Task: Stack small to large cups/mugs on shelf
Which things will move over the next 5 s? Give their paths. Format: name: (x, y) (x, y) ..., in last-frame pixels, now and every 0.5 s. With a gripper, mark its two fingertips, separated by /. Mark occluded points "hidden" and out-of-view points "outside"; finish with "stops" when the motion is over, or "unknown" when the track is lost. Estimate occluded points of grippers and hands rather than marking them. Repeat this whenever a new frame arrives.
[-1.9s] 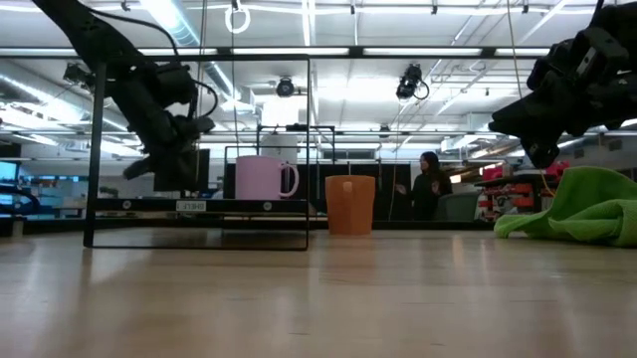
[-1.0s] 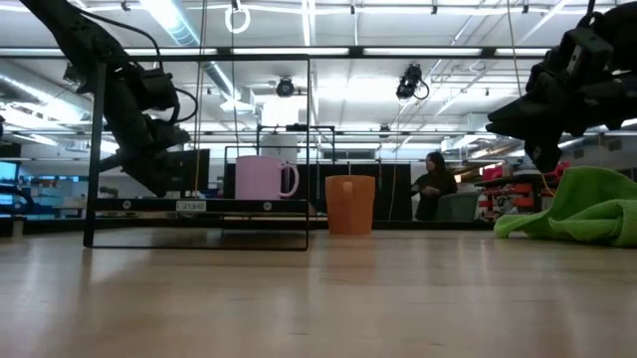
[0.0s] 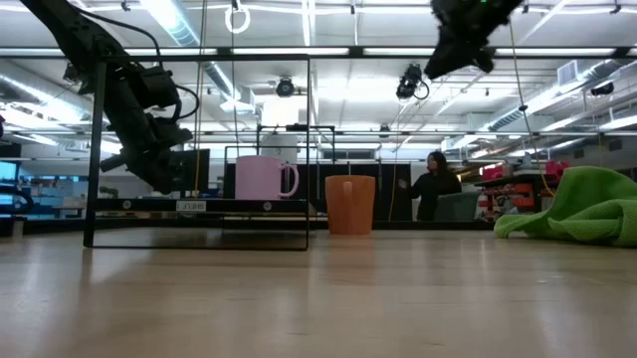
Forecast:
orange mug: (350, 205) (350, 205) (350, 205) (350, 205) (350, 205) (350, 205) (350, 205) (351, 204) (352, 201) (355, 174) (364, 126)
robot's right gripper: (422, 72)/(426, 77) (397, 109)/(403, 111) (370, 143)/(376, 146) (362, 153)/(368, 155) (362, 160)/(369, 162) (362, 175)/(371, 178) (361, 183)/(370, 186) (365, 184)/(371, 186) (366, 185)/(367, 185) (364, 154)/(365, 154) (369, 96)/(369, 96)

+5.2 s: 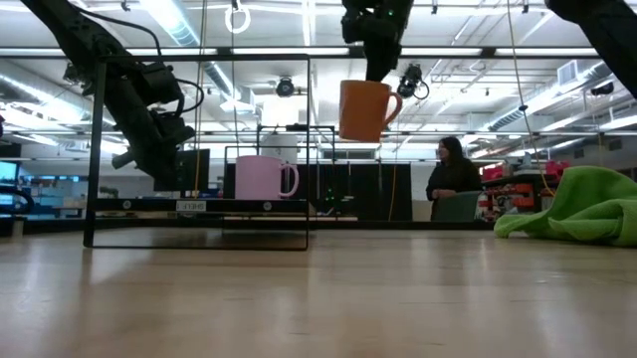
orange mug: (366, 110) (335, 93) (309, 127) (293, 156) (288, 164) (286, 163) (285, 163) (285, 163) stops
robot's right gripper: (365, 90)/(365, 91) (335, 74)/(335, 75) (307, 105)/(307, 105) (291, 132)/(291, 132) (288, 141)/(288, 141) (287, 140)/(287, 140) (285, 138)/(285, 139) stops

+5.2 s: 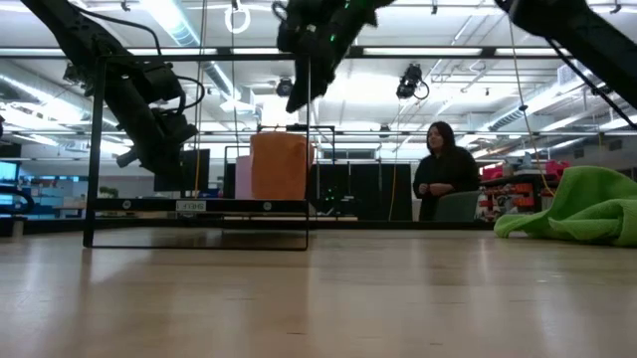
robot's left gripper: (180, 185)/(181, 184) (180, 185)/(181, 185) (179, 186)/(179, 186) (180, 185)/(181, 185) (181, 185)/(181, 185) (181, 185)/(181, 184) (181, 185)/(181, 184) (193, 181)/(193, 180) (207, 172)/(207, 171) (216, 165)/(216, 165) (224, 161)/(224, 160)
robot's right gripper: (286, 108)/(286, 110) (309, 62)/(310, 62) (312, 118)/(312, 118) (316, 136)/(316, 136) (304, 139)/(304, 139) (303, 152)/(303, 152) (308, 158)/(308, 158) (313, 162)/(313, 162) (315, 164)/(315, 164) (324, 126)/(324, 126) (330, 156)/(330, 156)

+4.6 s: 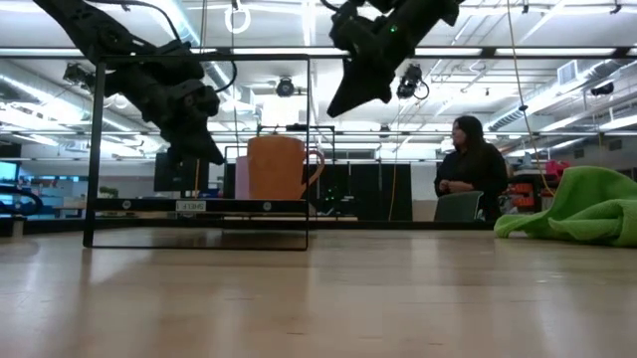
robot's left gripper: (221, 162)/(221, 161) (225, 160)/(226, 159) (233, 156)/(233, 156) (242, 161)/(243, 160) (243, 161)/(243, 161) (234, 169)/(234, 168) stops
robot's right gripper: (330, 116)/(330, 116) (331, 163)/(331, 163) (323, 156)/(323, 156) (318, 153)/(318, 153) (316, 151)/(316, 151) (313, 149)/(313, 149) (310, 145)/(310, 145) (334, 148)/(334, 149) (341, 154)/(341, 154) (333, 175)/(333, 175) (318, 159)/(318, 159)

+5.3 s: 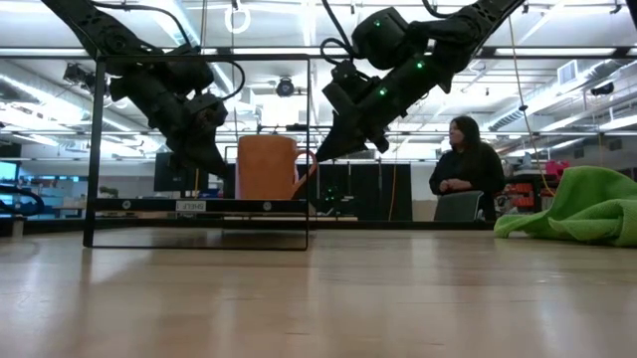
orange mug: (271, 169) (266, 169) (263, 169) (261, 169) (259, 169) (256, 169) (255, 169) (255, 169) (255, 169) (255, 169) (244, 168)
robot's right gripper: (317, 158)/(317, 158) (319, 164)/(319, 164) (314, 159)/(314, 159) (307, 161)/(307, 161) (311, 164)/(311, 164) (304, 160)/(304, 160) (305, 160)/(305, 160) (292, 141)/(292, 141) (287, 144)/(287, 144) (282, 139)/(282, 139) (281, 151)/(281, 151)

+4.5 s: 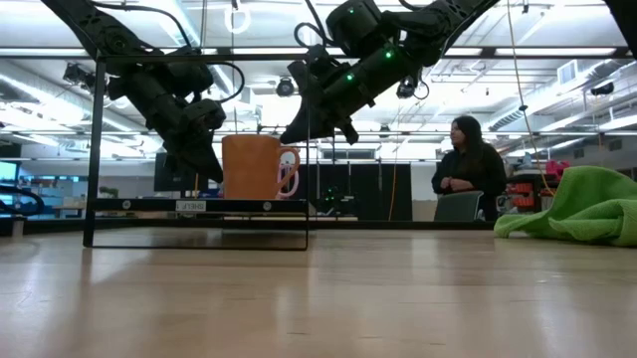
orange mug: (255, 169) (244, 168) (236, 168) (236, 168) (236, 168) (237, 168) (238, 168) (240, 168) (243, 168) stops
robot's left gripper: (221, 180)/(222, 179) (221, 180)/(222, 179) (221, 180)/(221, 180) (203, 191)/(204, 191) (210, 186)/(210, 185) (216, 182)/(216, 182) stops
robot's right gripper: (282, 139)/(282, 139) (281, 151)/(281, 151) (272, 156)/(272, 156) (291, 157)/(291, 157) (285, 154)/(285, 154) (284, 153)/(284, 153) (289, 159)/(289, 159) (282, 152)/(282, 152) (288, 156)/(288, 156) (294, 161)/(294, 161) (294, 162)/(294, 162)

